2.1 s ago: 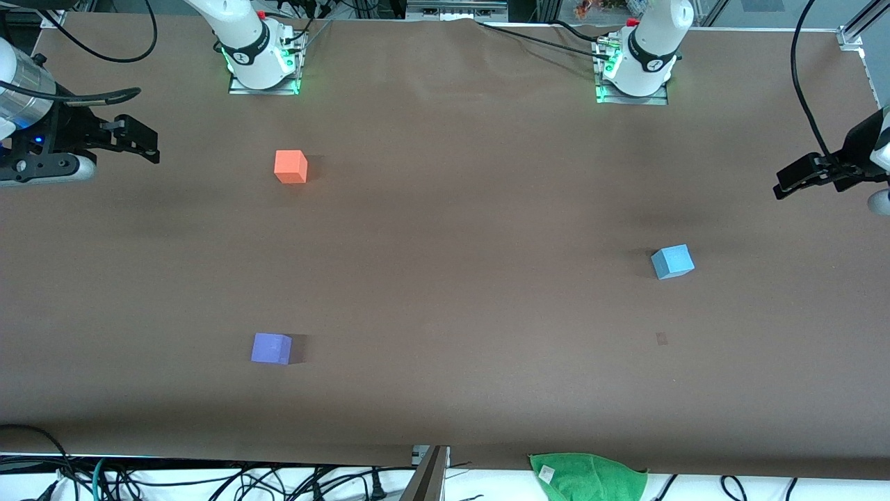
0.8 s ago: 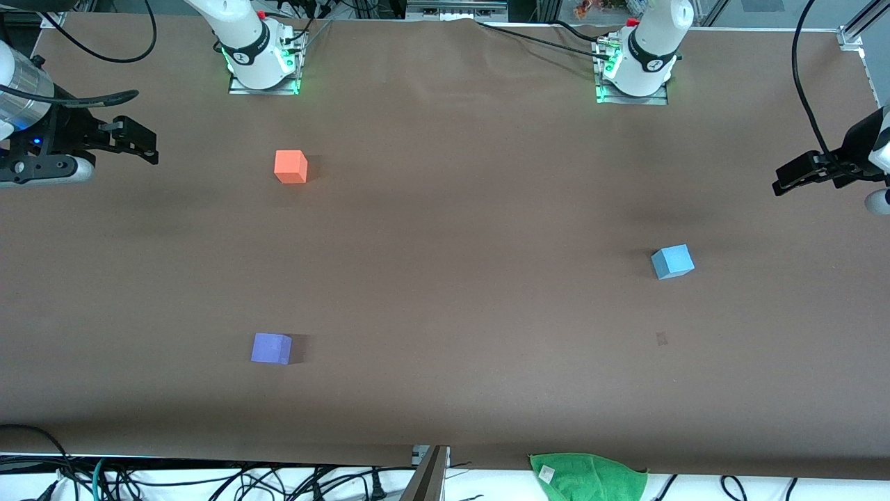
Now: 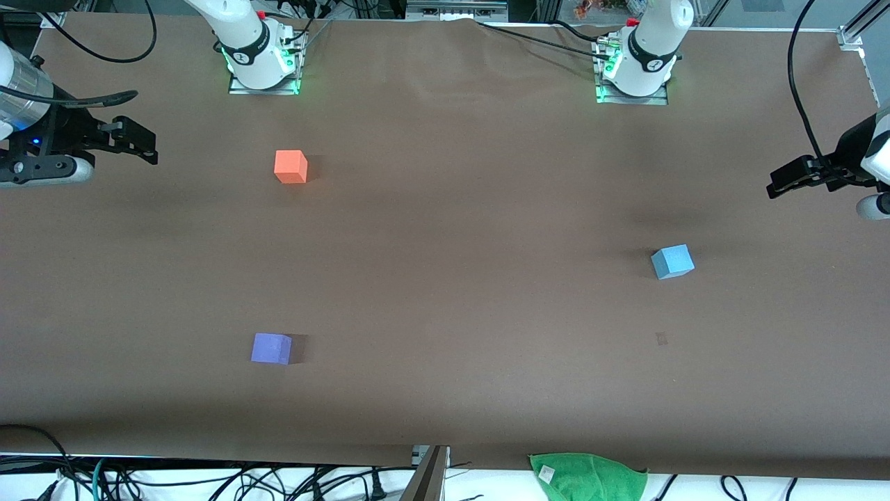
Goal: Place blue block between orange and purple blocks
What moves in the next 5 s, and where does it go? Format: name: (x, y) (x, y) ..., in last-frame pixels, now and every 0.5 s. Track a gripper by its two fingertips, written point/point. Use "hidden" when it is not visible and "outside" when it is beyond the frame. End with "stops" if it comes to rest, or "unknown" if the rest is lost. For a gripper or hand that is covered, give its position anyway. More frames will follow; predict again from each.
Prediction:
robot's left gripper: (771, 192)/(826, 185) (770, 193)/(824, 186) (764, 195)/(817, 187) (727, 220)/(773, 214) (696, 244)/(736, 237) (675, 262)/(711, 254) (658, 262)/(692, 256) (654, 263)/(684, 258) (655, 268)/(677, 265) (580, 257)/(602, 250) (469, 235)/(492, 226)

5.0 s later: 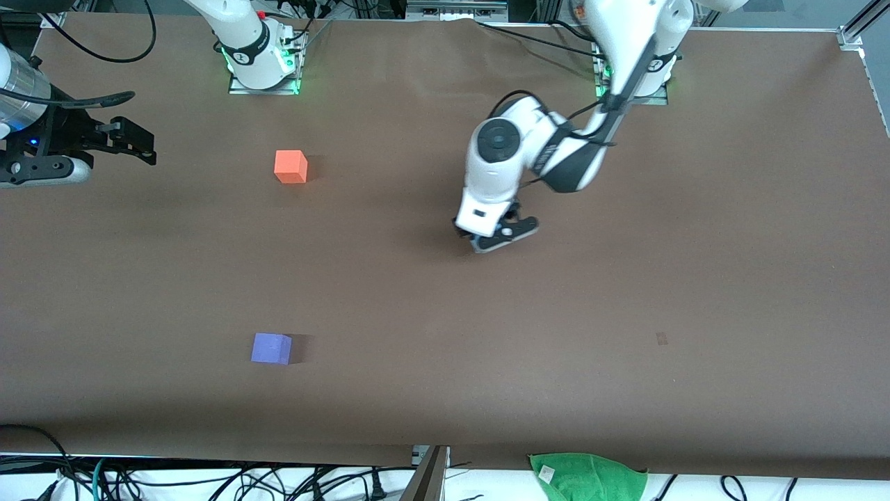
robot's left gripper: (471, 235)/(494, 226) (436, 250)/(457, 240) (440, 263)/(471, 247) (490, 274)/(524, 255) (588, 273)/(629, 253) (707, 237)/(756, 226) (756, 212)/(808, 206) (776, 190)/(833, 185) (768, 195)/(822, 191) (787, 188)/(841, 183) (791, 183)/(846, 178)
robot's right gripper: (94, 163)/(151, 159) (110, 171)/(165, 167) (124, 191)/(177, 187) (197, 213)/(246, 213) (291, 227)/(336, 235) (354, 234)/(393, 248) (387, 237)/(420, 257) (411, 231)/(444, 248) (428, 232)/(466, 234) (435, 235)/(470, 222) (434, 240)/(468, 225)

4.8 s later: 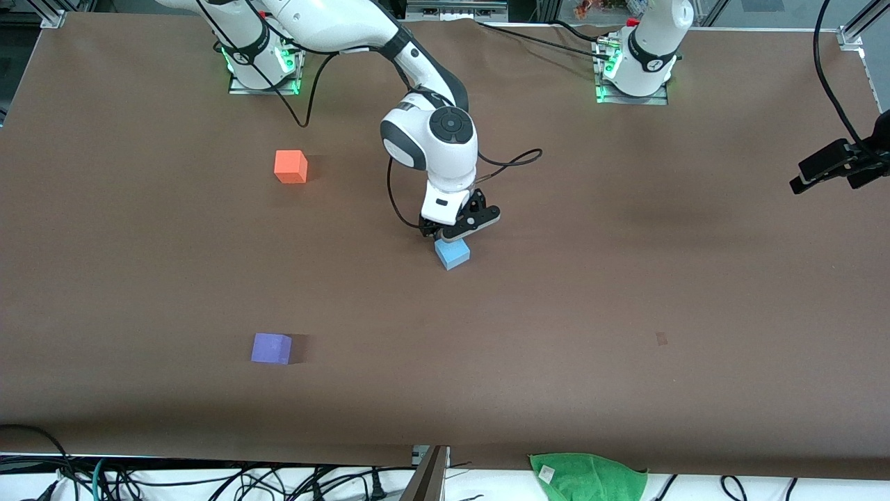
light blue block: (452, 250) (452, 250) (455, 252) (456, 252) (456, 252) (456, 252) (456, 252) hidden hidden (278, 259) (279, 258)
robot's left gripper: (795, 188)/(848, 182) (781, 181)/(836, 177) (780, 182)/(836, 178) (778, 184)/(833, 181) stops
robot's right gripper: (434, 237)/(468, 223) (436, 246)/(468, 231) (437, 250)/(462, 239) (437, 252)/(470, 237) (437, 252)/(470, 237) (439, 255)/(472, 240) (444, 262)/(465, 252) (380, 272)/(405, 265) (262, 283)/(287, 281) (262, 268)/(286, 270) (267, 258)/(289, 260)

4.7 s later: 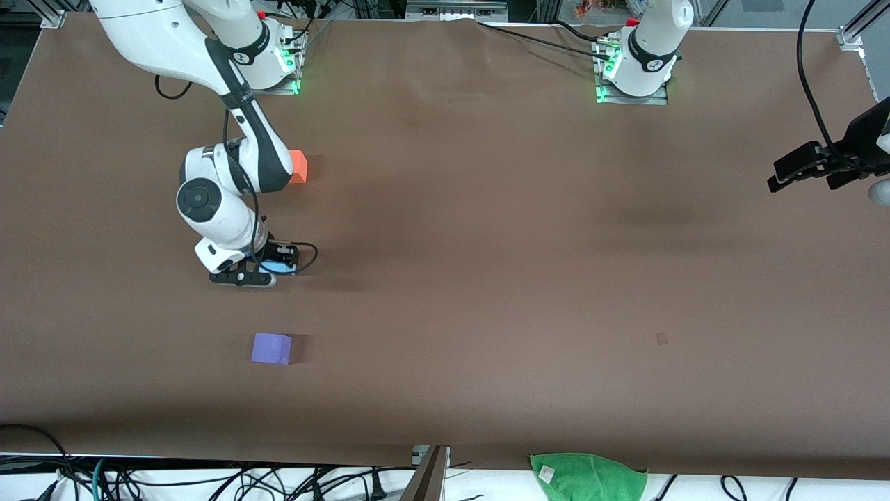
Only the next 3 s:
robot's right gripper: (265, 262)/(288, 264) (267, 258)/(290, 259) (237, 262)/(276, 262) (152, 236)/(201, 233) (114, 195)/(169, 192) (104, 174)/(161, 169) (55, 139)/(116, 137)

